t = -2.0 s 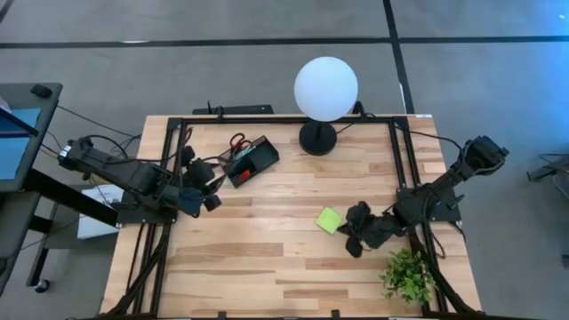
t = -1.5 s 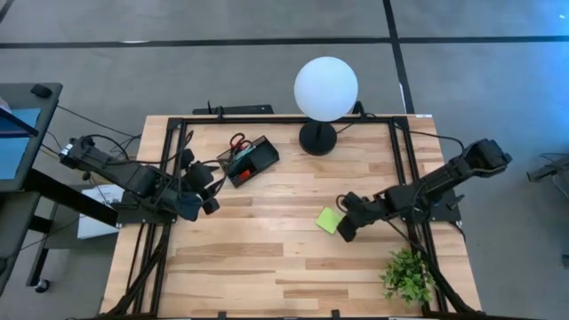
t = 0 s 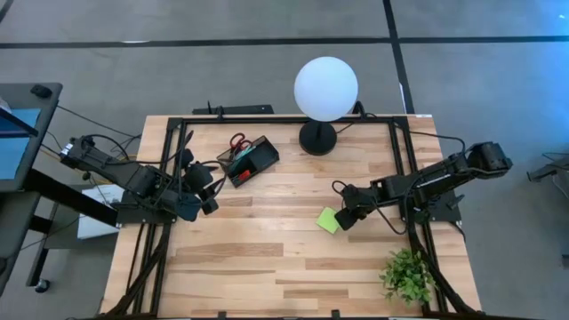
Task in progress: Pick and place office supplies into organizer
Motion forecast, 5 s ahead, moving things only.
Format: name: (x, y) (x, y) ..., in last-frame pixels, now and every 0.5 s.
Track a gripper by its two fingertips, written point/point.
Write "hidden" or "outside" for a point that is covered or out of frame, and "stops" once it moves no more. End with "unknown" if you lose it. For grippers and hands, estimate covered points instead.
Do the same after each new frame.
green sticky note pad: (329, 220) (329, 220) (325, 220) (321, 220) (304, 209) (297, 173) (271, 151) (259, 149) (261, 154) (264, 158) (264, 159)
robot's left gripper: (218, 168)/(224, 178) (218, 168)/(224, 178) (218, 168)/(224, 178) (218, 168)/(224, 178) (218, 168)/(224, 177) (218, 168)/(223, 177) (218, 164)/(223, 173) (217, 163)/(222, 173) (216, 163)/(222, 173) (217, 164)/(222, 173) (192, 161)/(195, 171)
robot's right gripper: (341, 220)/(342, 219) (340, 218)/(342, 216) (337, 218)/(338, 217) (332, 217)/(334, 216) (317, 209)/(317, 209) (308, 183)/(308, 183) (288, 155)/(288, 155) (261, 152)/(261, 152) (267, 154)/(267, 154) (265, 157)/(267, 156) (275, 184)/(275, 181)

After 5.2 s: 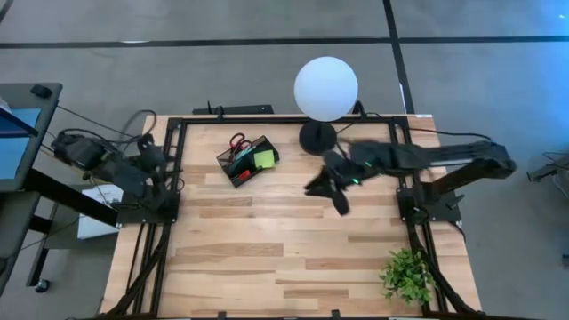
robot's left gripper: (182, 162)/(185, 172) (186, 175)/(183, 186) (194, 170)/(193, 182) (191, 168)/(190, 180) (210, 197)/(207, 209) (214, 217)/(209, 227) stops
robot's right gripper: (301, 193)/(300, 189) (344, 196)/(343, 191) (346, 198)/(345, 194) (359, 187)/(358, 183) stops

